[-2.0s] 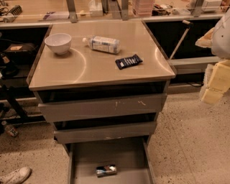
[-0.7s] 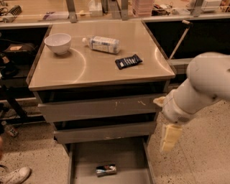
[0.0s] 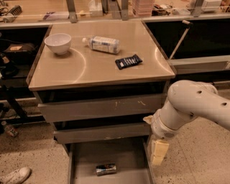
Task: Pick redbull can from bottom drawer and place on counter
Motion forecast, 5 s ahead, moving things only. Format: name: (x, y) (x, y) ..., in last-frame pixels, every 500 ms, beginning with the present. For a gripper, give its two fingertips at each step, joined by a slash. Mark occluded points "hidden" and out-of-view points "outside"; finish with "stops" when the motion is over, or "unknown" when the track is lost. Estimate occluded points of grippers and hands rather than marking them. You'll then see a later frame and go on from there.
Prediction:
robot gripper: (143, 119)/(154, 165) (137, 129)/(144, 173) (130, 134)/(132, 172) (129, 137)/(130, 175) (123, 143)/(125, 180) (120, 146)/(121, 181) (117, 150)/(116, 183) (114, 152)/(113, 183) (112, 152)/(110, 183) (110, 154)/(108, 183) (109, 157)/(108, 183)

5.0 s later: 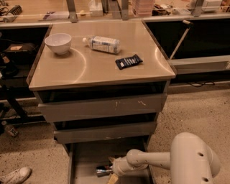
blue and silver Red Bull can: (106, 171) (106, 171) (106, 171) (106, 171) (106, 172) (106, 172) (108, 171) (111, 166) (113, 161) (113, 154) (111, 150)
robot gripper: (109, 157)/(108, 183) (109, 157)/(108, 183) (107, 156)/(106, 183) (105, 159)/(104, 183) (103, 164)/(102, 179) (104, 165)/(102, 176) (105, 164)/(103, 175) (109, 160)/(106, 170) (111, 154)/(107, 164) (111, 147)/(108, 157) (109, 142)/(105, 154)

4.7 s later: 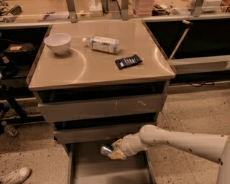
blue and silver Red Bull can: (113, 152) (110, 149) (106, 145) (99, 141) (98, 139) (88, 122) (80, 103) (74, 88) (73, 83) (73, 75) (70, 64)
robot gripper: (111, 145)/(108, 156) (108, 141)/(104, 153) (104, 137)/(100, 150) (97, 132)/(92, 147) (96, 129)/(91, 144) (86, 112)/(82, 128) (78, 92)/(73, 109) (72, 77)/(67, 95) (71, 72)/(67, 89) (71, 64)/(66, 80) (66, 55)/(64, 69)

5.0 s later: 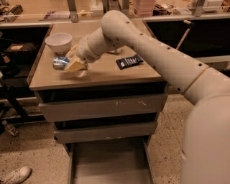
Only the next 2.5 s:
blue and silver Red Bull can: (70, 64) (71, 59) (70, 58) (71, 58) (72, 60) (74, 62)
robot gripper: (66, 55)/(64, 69) (66, 51)/(65, 65) (66, 50)/(65, 63) (66, 50)/(65, 63) (69, 43)/(68, 69) (72, 37)/(71, 74)

